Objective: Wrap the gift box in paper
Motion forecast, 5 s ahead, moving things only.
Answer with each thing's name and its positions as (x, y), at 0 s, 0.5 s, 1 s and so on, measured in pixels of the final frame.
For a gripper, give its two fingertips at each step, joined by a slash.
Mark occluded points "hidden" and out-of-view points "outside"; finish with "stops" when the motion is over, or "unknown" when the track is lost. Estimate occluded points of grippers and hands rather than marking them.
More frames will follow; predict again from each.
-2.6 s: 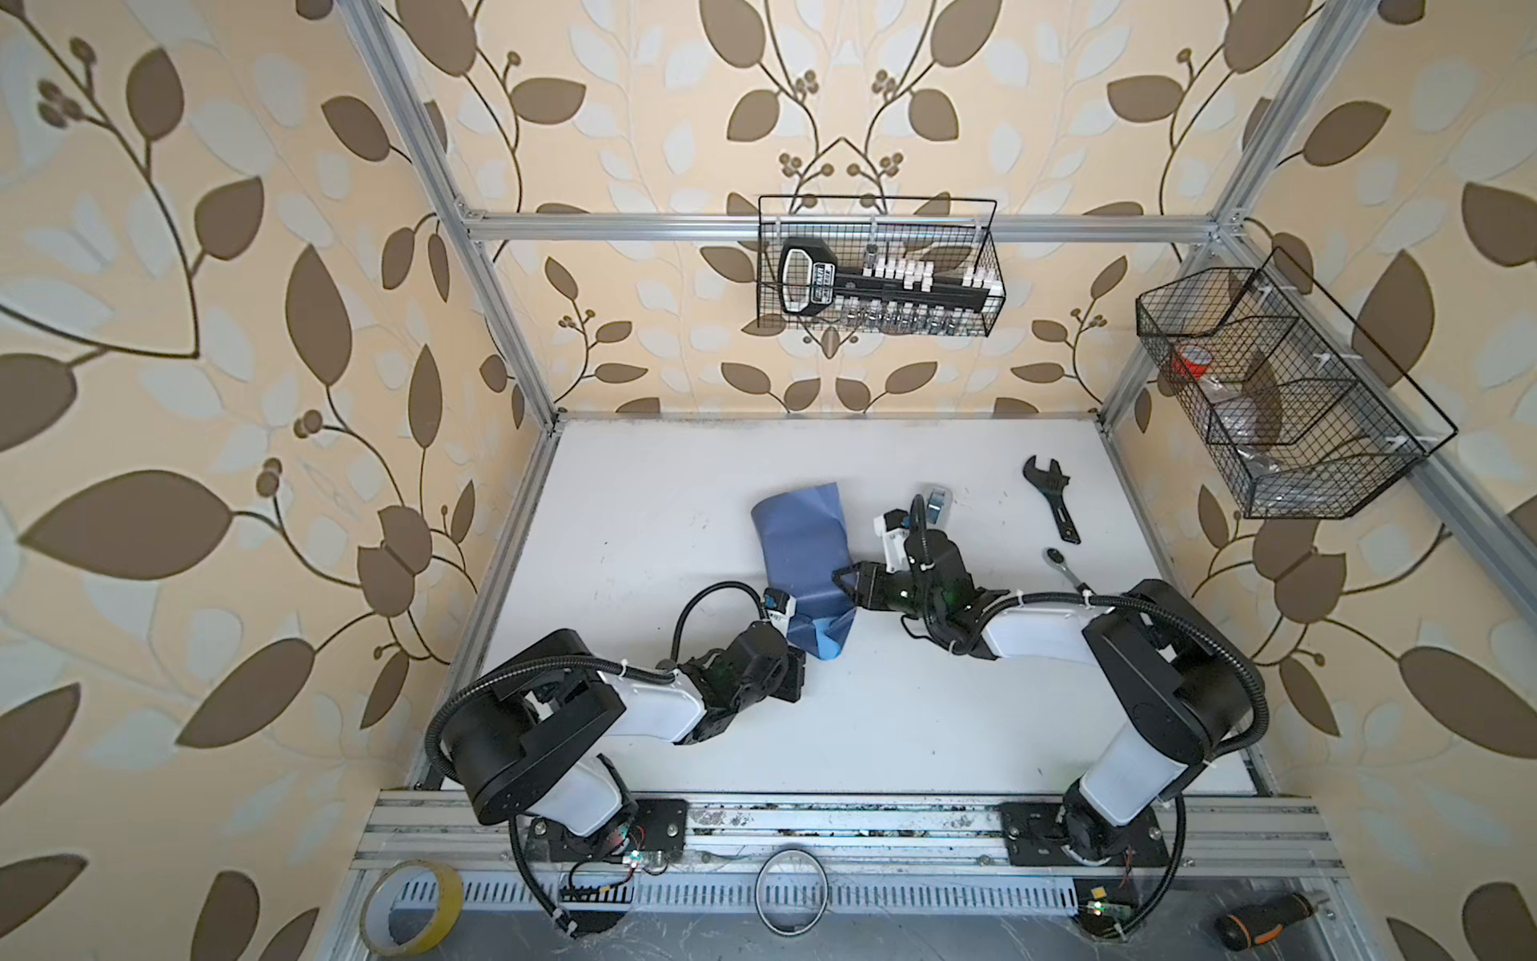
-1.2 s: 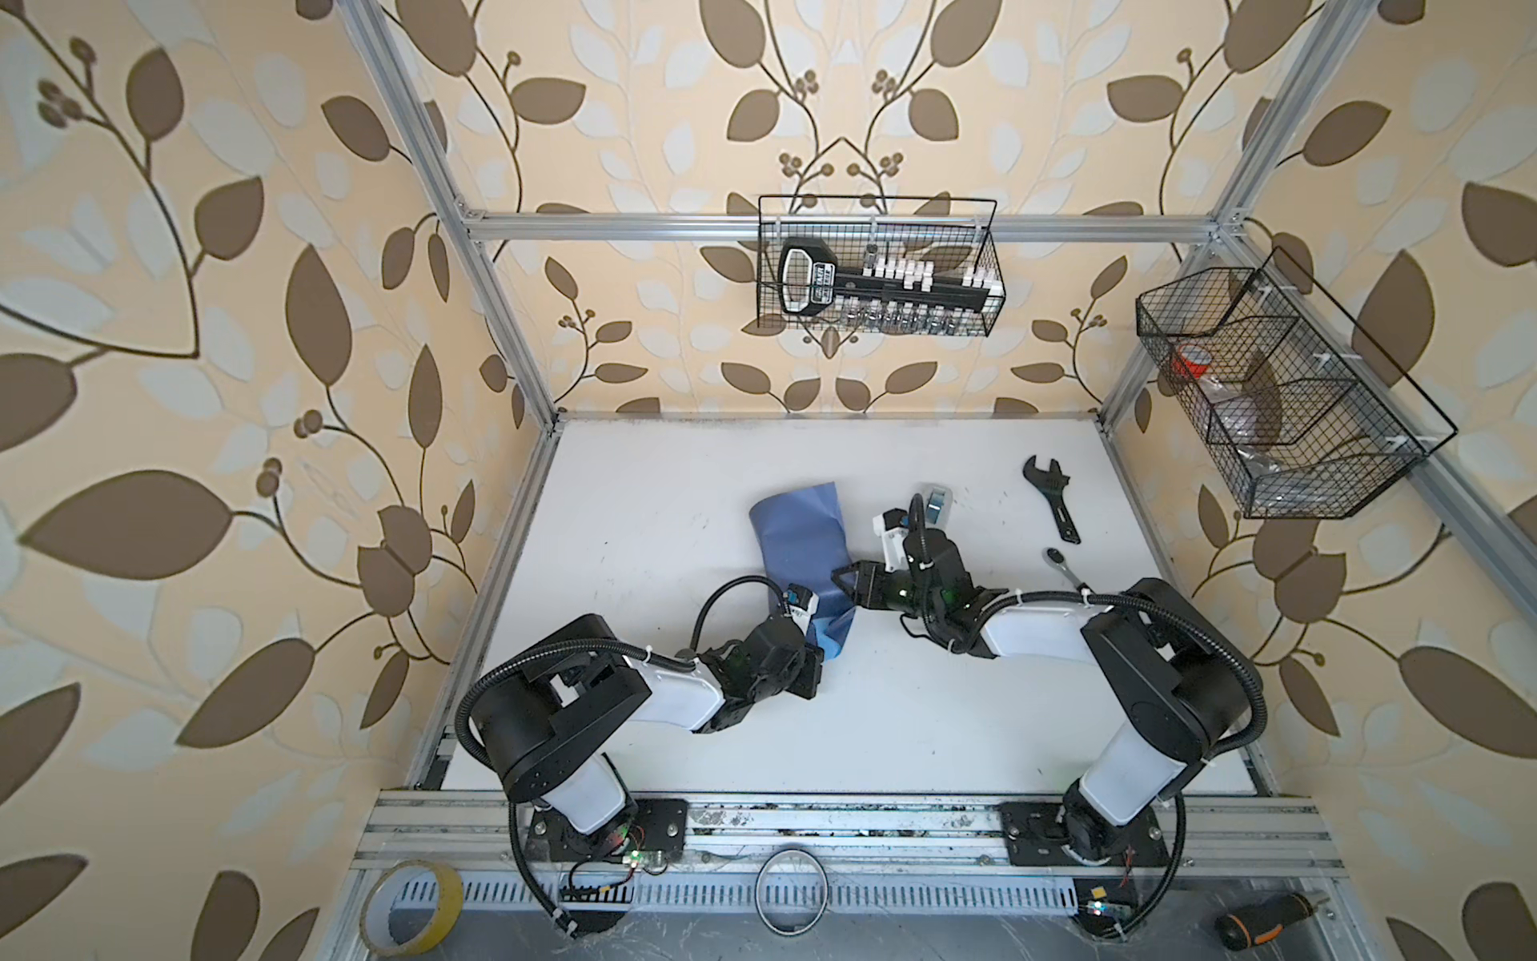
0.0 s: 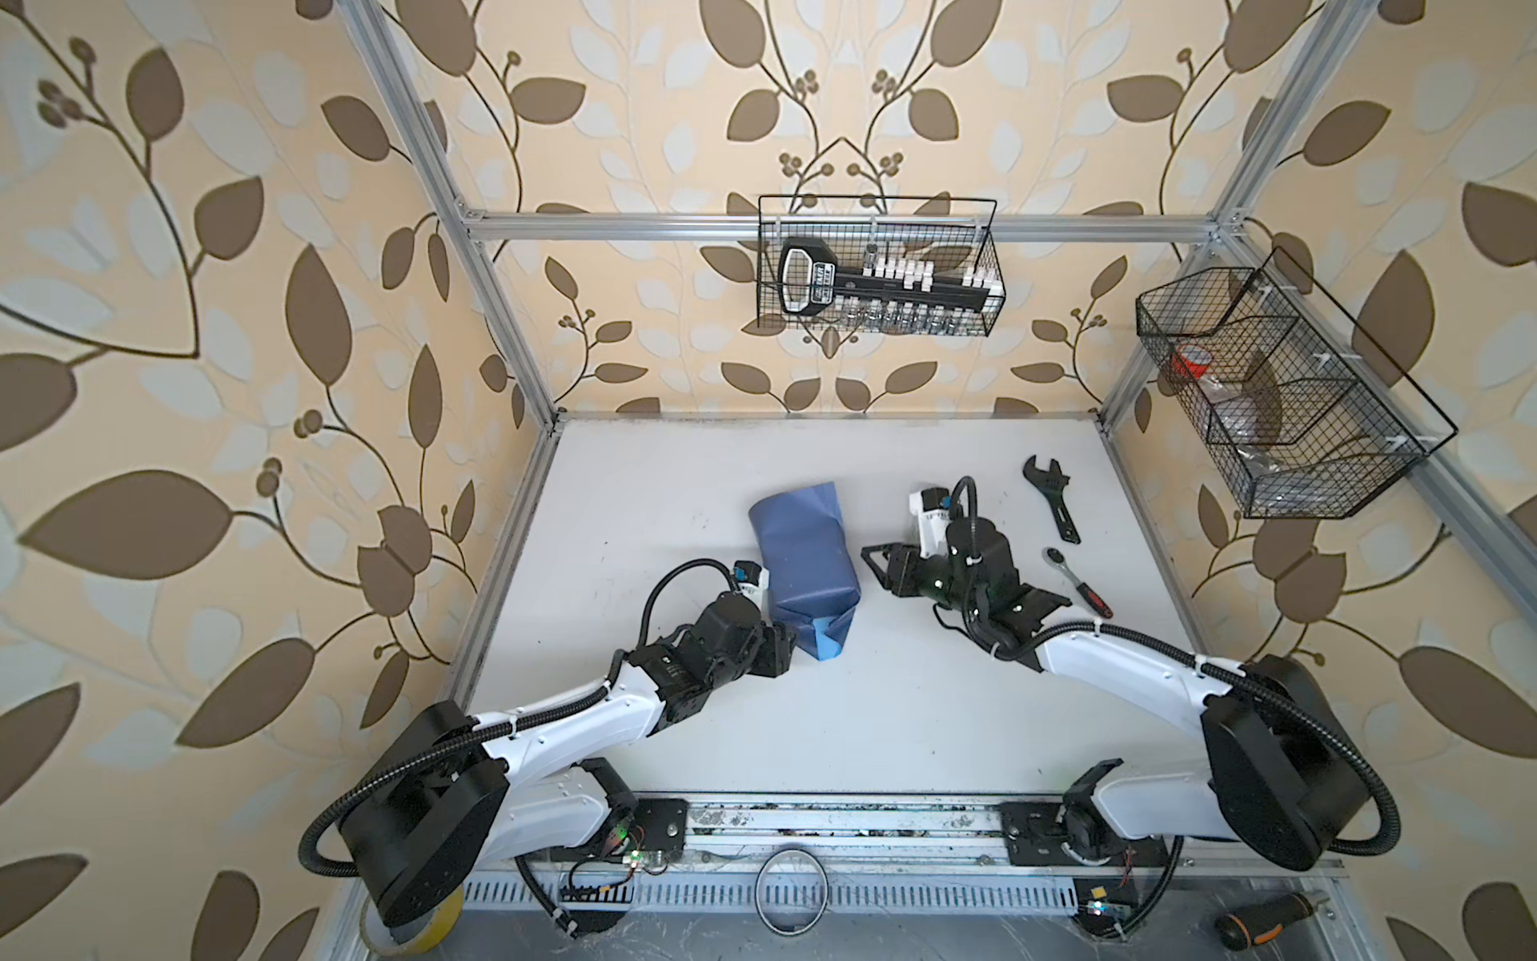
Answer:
left gripper: (792, 639)/(778, 625) (792, 642)/(778, 628) (791, 645)/(778, 631) (797, 647)/(785, 633) (809, 647)/(796, 633) (827, 642)/(812, 628) (841, 635)/(825, 620) stops
right gripper: (860, 555)/(867, 548) (851, 582)/(857, 574) (842, 609)/(847, 600) (835, 621)/(839, 611) (835, 626)/(839, 616) (842, 631)/(847, 622) (852, 642)/(856, 633) (845, 653)/(849, 645) stops

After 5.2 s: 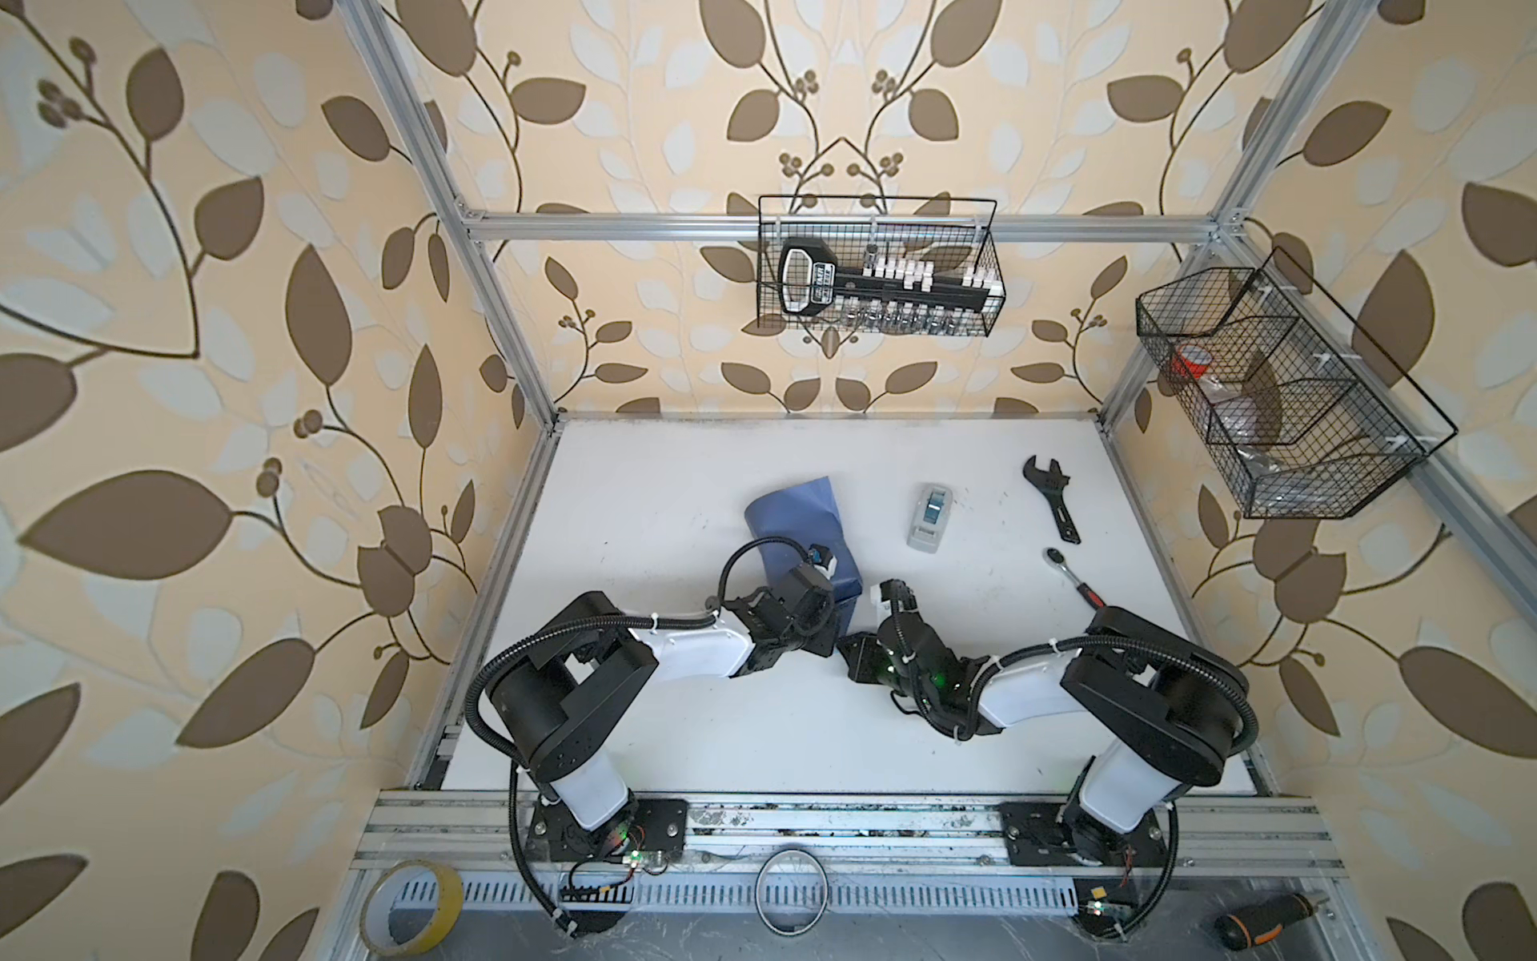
right gripper: (836, 644)/(841, 637) (834, 642)/(839, 634) (832, 639)/(837, 630) (831, 636)/(836, 627) (831, 635)/(836, 625) (831, 633)/(836, 623) (832, 631)/(836, 622) (833, 629)/(838, 620) (834, 629)/(840, 619) (850, 623)/(865, 613) (847, 634)/(874, 622)

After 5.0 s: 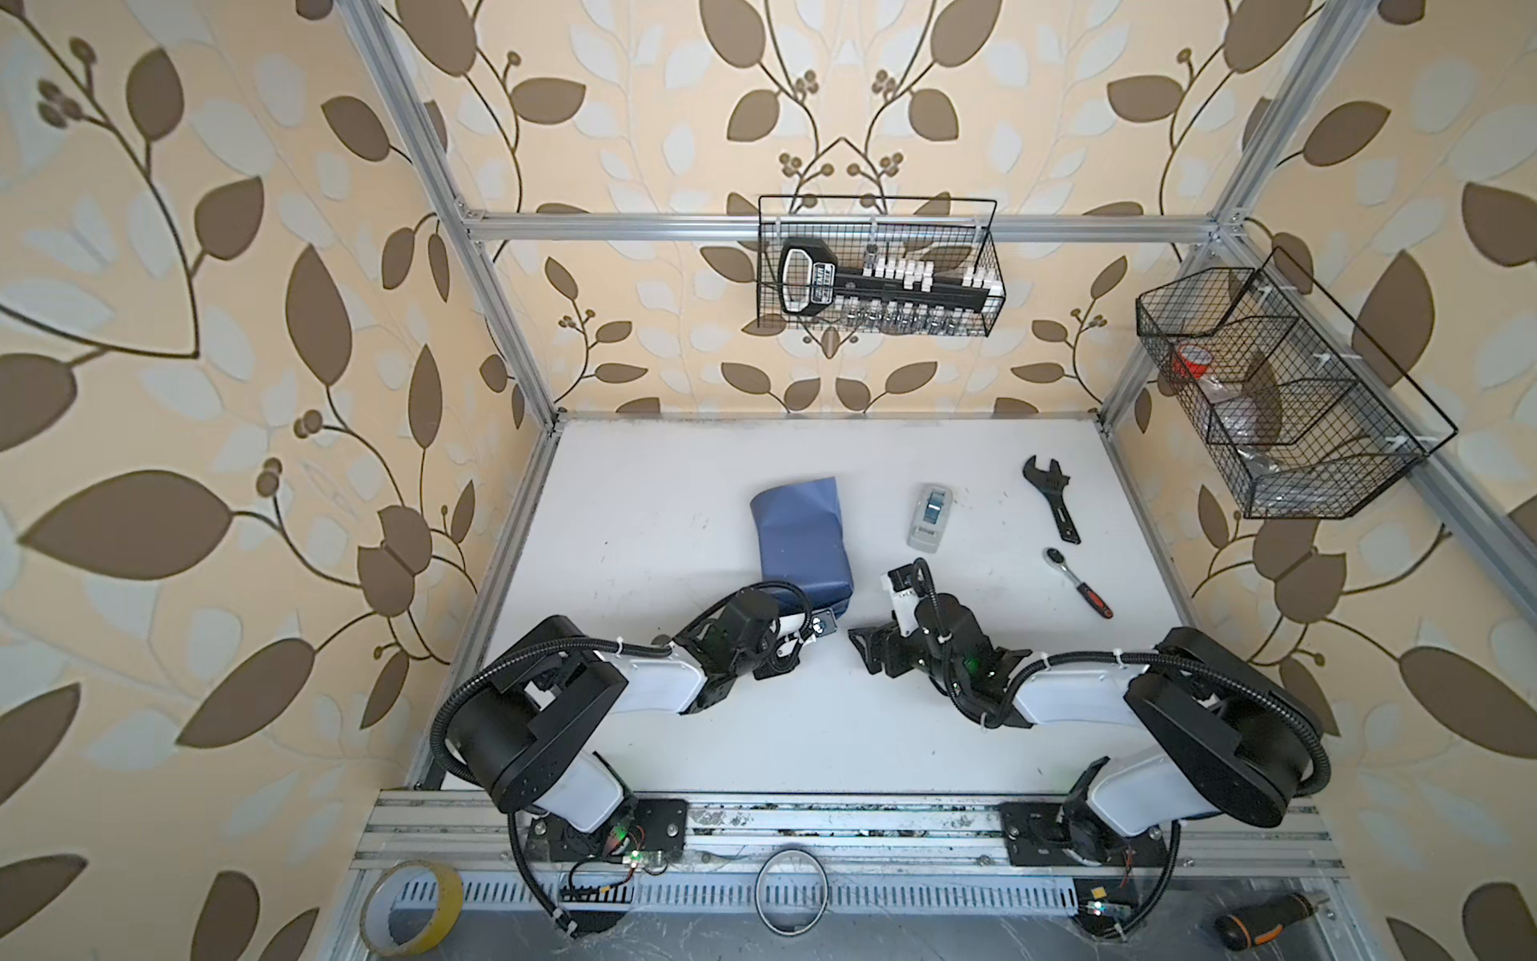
right gripper: (848, 634)/(874, 622) (843, 627)/(874, 620) (831, 632)/(857, 615) (829, 627)/(850, 610) (828, 622)/(844, 605) (826, 617)/(838, 600) (826, 609)/(838, 595) (826, 607)/(838, 595) (826, 608)/(838, 596) (834, 612)/(844, 598) (852, 630)/(863, 619)

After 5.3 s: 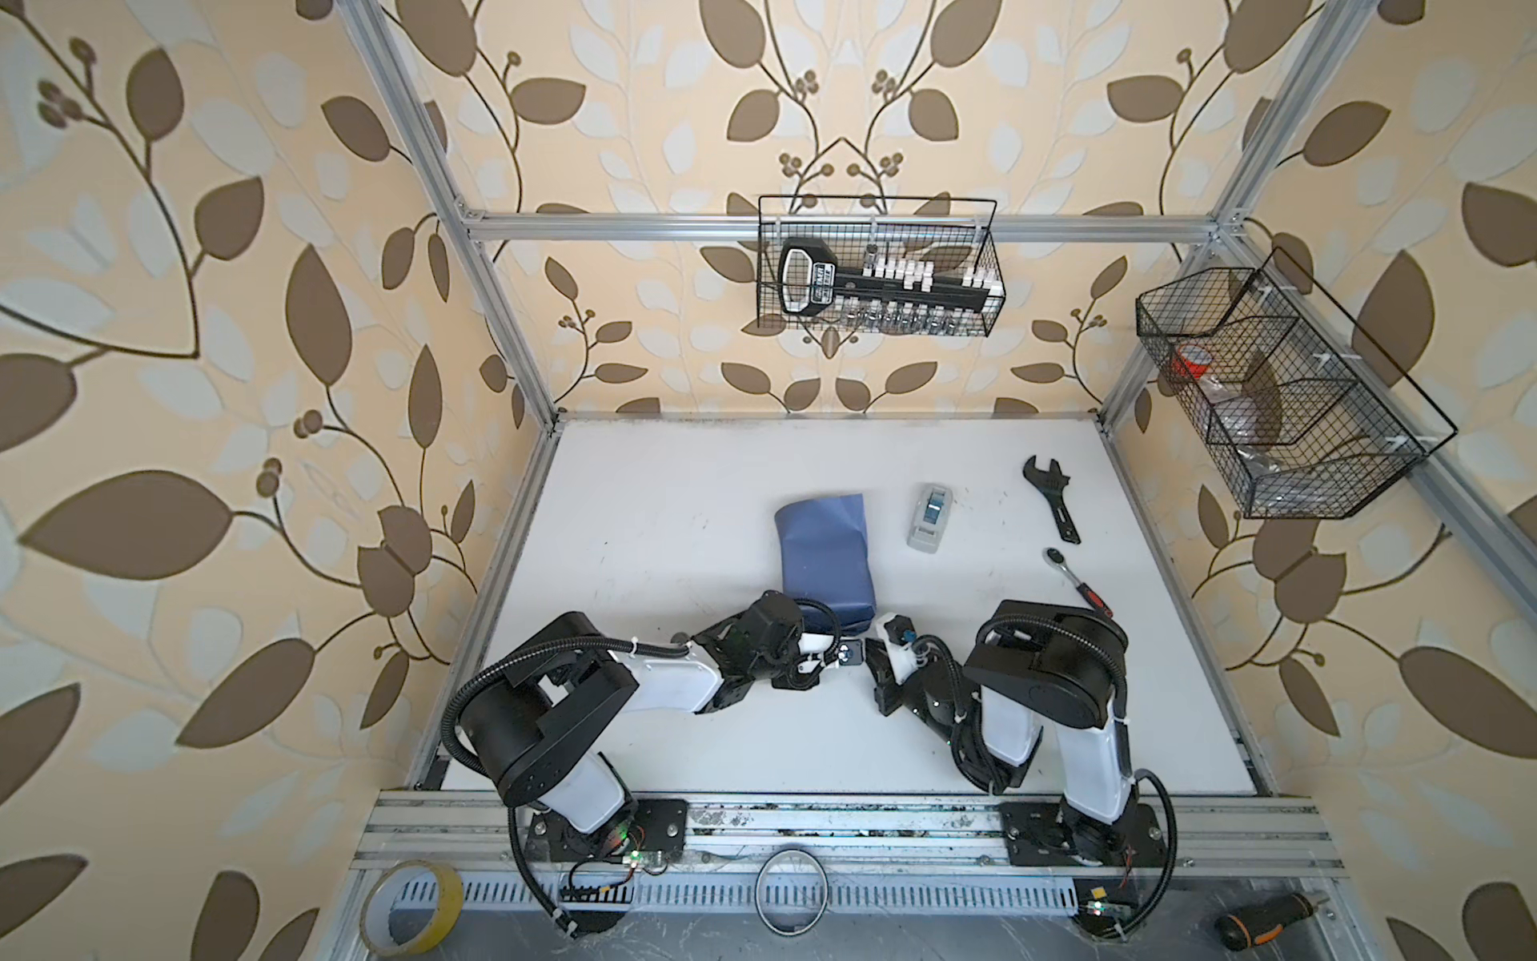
left gripper: (826, 651)/(812, 620) (843, 644)/(829, 617) (842, 644)/(828, 613) (833, 649)/(824, 604) (831, 649)/(822, 597) (836, 645)/(823, 588) (841, 641)/(824, 579) stops

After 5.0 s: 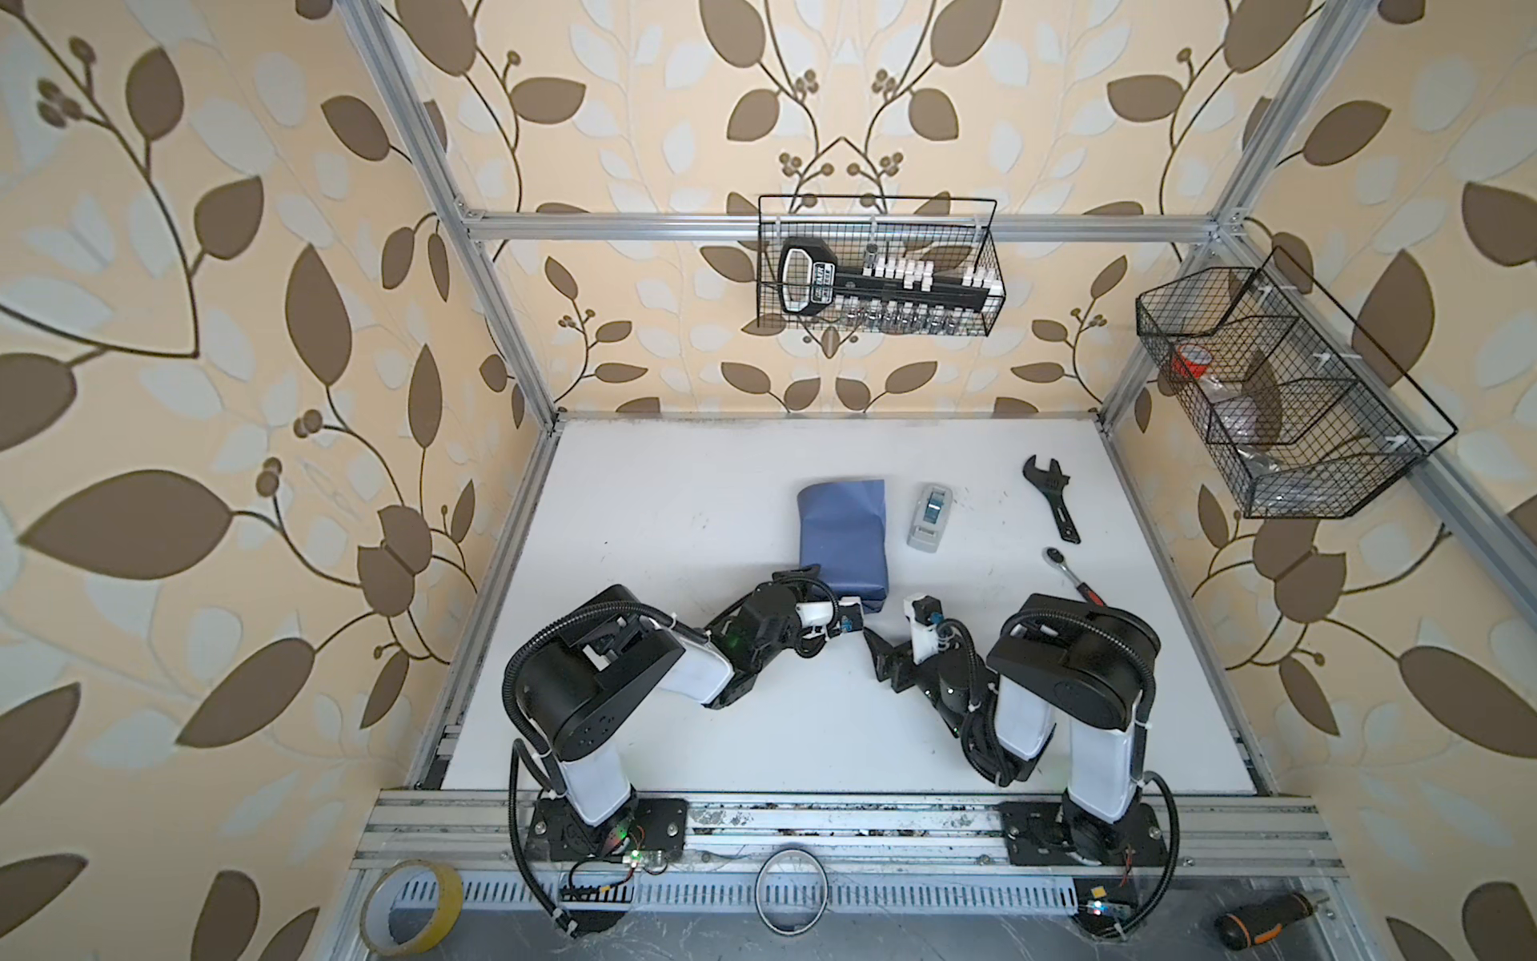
left gripper: (833, 625)/(819, 569) (829, 620)/(813, 564) (825, 615)/(806, 558) (821, 610)/(800, 553) (821, 619)/(796, 568) (821, 627)/(793, 583) (822, 632)/(791, 594) (826, 619)/(796, 584) (830, 606)/(801, 574) stops
right gripper: (862, 629)/(903, 629) (861, 621)/(899, 617) (859, 613)/(895, 605) (857, 605)/(891, 593) (857, 605)/(891, 593) (857, 605)/(891, 593) (859, 606)/(892, 594) (865, 608)/(899, 597) (871, 610)/(906, 600) (872, 589)/(910, 574) (850, 536)/(867, 526)

